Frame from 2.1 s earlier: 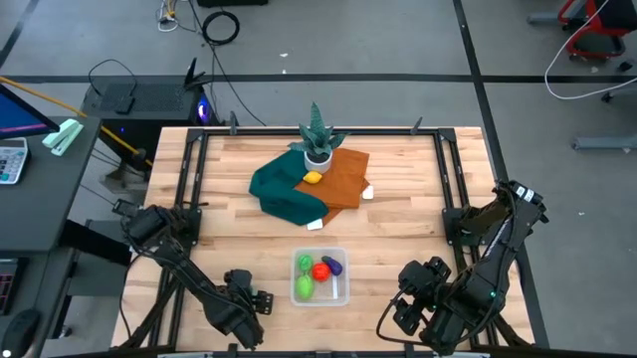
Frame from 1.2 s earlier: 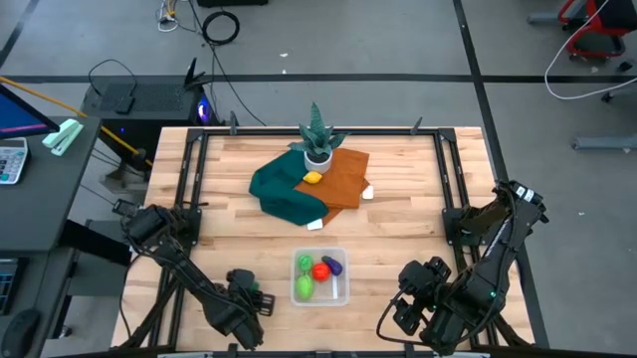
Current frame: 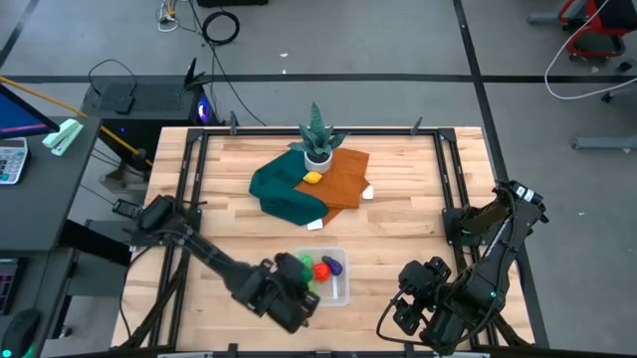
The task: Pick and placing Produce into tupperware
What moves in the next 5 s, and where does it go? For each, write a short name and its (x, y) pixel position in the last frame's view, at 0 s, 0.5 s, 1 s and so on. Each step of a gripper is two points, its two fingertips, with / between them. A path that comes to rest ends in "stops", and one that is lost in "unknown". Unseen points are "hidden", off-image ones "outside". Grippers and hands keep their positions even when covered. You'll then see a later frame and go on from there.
dark green bell pepper: (304, 273) (317, 267) (320, 275) (322, 278) (323, 286) (324, 291) stops
robot's left gripper: (298, 278)/(307, 285) (311, 272)/(318, 280) (312, 279)/(319, 287) (315, 280)/(322, 288) (315, 283)/(323, 291) (310, 274)/(318, 284) (301, 246)/(311, 255) (267, 249)/(276, 254) (255, 237)/(263, 242) (241, 219)/(248, 224) (229, 210)/(235, 215)
robot's right gripper: (392, 300)/(406, 281) (392, 300)/(407, 282) (392, 300)/(407, 282) (393, 301)/(408, 283) (393, 302)/(408, 283) (393, 301)/(408, 283) (394, 297)/(410, 279) (399, 293)/(415, 276) (388, 279)/(405, 263) (375, 265)/(394, 254) (342, 236)/(360, 226)

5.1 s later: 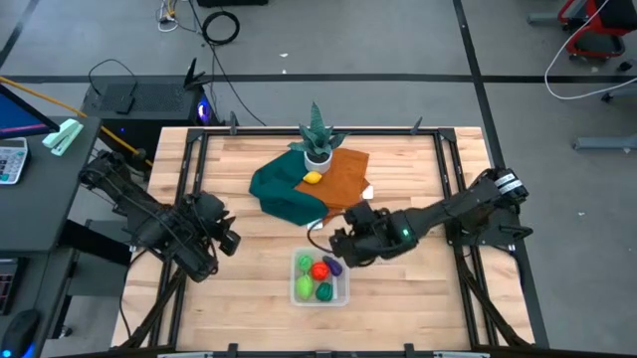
robot's left gripper: (228, 212)/(235, 217) (230, 208)/(236, 213) (259, 199)/(264, 205) (301, 195)/(306, 202) (305, 187)/(314, 201) (308, 176)/(318, 195) (306, 179)/(316, 200) (305, 176)/(315, 197) stops
robot's right gripper: (337, 231)/(355, 222) (334, 229)/(352, 219) (354, 241)/(373, 231) (394, 270)/(413, 260) (408, 279)/(427, 269) (410, 280)/(430, 270) (411, 280)/(431, 272) (411, 281)/(431, 273) (411, 283)/(431, 274) stops

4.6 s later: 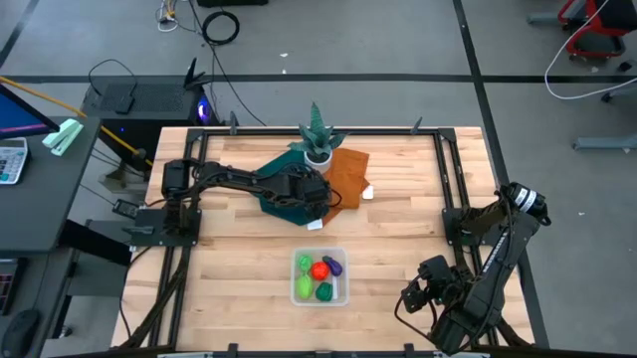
robot's right gripper: (411, 283)/(431, 274) (409, 287)/(429, 279) (408, 290)/(427, 282) (407, 291)/(427, 283) (406, 291)/(426, 283) (403, 288)/(423, 280) (403, 288)/(422, 280) (402, 289)/(422, 280) stops

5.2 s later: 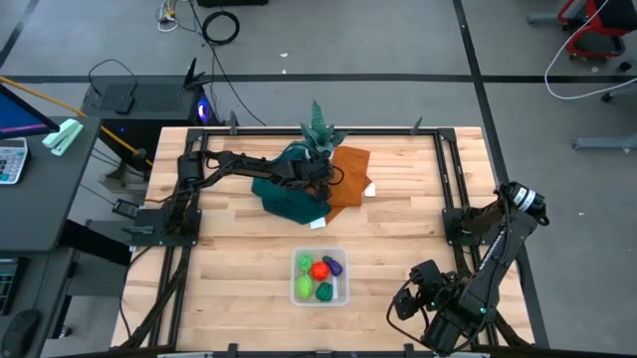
robot's left gripper: (309, 171)/(322, 189) (309, 173)/(322, 191) (311, 177)/(320, 189) (312, 177)/(319, 189) (315, 180)/(321, 190) (323, 181)/(329, 192) (331, 191)/(336, 204) (338, 210)/(340, 224) (331, 245)/(332, 260) (325, 266)/(326, 281) (324, 265)/(326, 280)

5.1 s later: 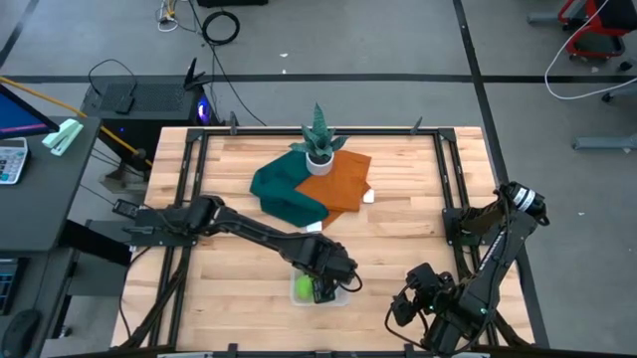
robot's left gripper: (323, 264)/(326, 279) (320, 265)/(326, 279) (326, 273)/(332, 287) (326, 273)/(332, 287) (326, 271)/(333, 288) (335, 270)/(342, 287) (329, 262)/(332, 273) (366, 250)/(366, 250) (321, 238)/(321, 238) (274, 212)/(274, 213) (259, 202)/(259, 202)
robot's right gripper: (395, 296)/(413, 286) (393, 298)/(410, 286) (393, 299)/(410, 286) (392, 298)/(409, 286) (392, 299)/(408, 287) (392, 300)/(408, 287) (412, 302)/(429, 289) (415, 298)/(431, 286) (405, 290)/(423, 279) (385, 276)/(404, 267) (369, 268)/(388, 258)

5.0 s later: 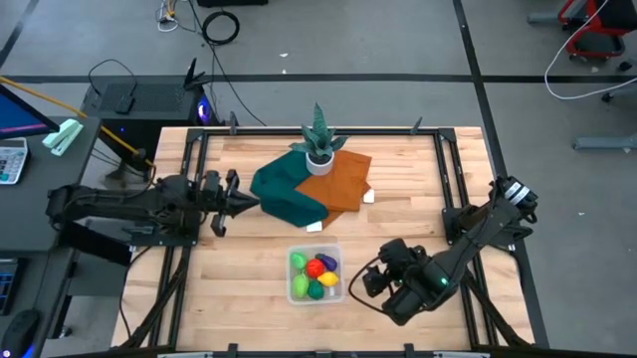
robot's left gripper: (259, 202)/(259, 202) (249, 181)/(249, 181) (245, 182)/(245, 183) (239, 180)/(239, 181) (237, 182)/(237, 184) (239, 194)/(239, 195) (247, 206)/(247, 206) stops
robot's right gripper: (369, 268)/(388, 258) (369, 270)/(388, 260) (369, 272)/(388, 262) (369, 273)/(387, 264) (368, 274)/(387, 264) (368, 274)/(387, 265) (369, 275)/(387, 266) (368, 274)/(384, 265) (348, 266)/(348, 266) (371, 211)/(371, 211) (417, 194)/(417, 194)

